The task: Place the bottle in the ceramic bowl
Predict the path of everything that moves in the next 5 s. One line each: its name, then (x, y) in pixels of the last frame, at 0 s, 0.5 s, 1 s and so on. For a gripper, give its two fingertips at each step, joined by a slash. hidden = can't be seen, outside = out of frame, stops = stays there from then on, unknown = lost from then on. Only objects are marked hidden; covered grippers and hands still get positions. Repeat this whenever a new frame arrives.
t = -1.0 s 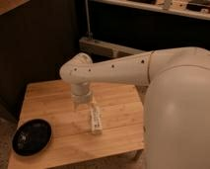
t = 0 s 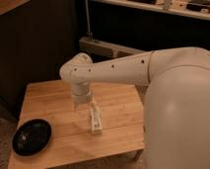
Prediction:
white-capped plastic bottle: (95, 119) (95, 119) (95, 119) (95, 119) (95, 119) (95, 119) (90, 116) (75, 109) (57, 108) (41, 112) (35, 117)
robot's right gripper: (74, 110)/(94, 108) (74, 110)/(94, 108) (74, 110)/(94, 108) (79, 111)/(98, 110) (85, 115)/(102, 113) (86, 117)/(102, 114) (86, 117)/(95, 116) (78, 108)/(80, 108) (57, 107)/(58, 107) (37, 112)/(38, 111) (34, 116)/(35, 116)

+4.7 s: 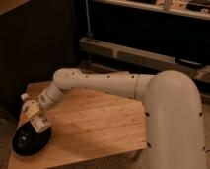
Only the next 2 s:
white-capped plastic bottle: (35, 114) (35, 118) (35, 122) (36, 121) (36, 129)
robot's right gripper: (34, 114)/(35, 113) (32, 118)/(34, 118) (28, 123)/(39, 119) (22, 124)/(45, 117) (23, 124)/(45, 118)

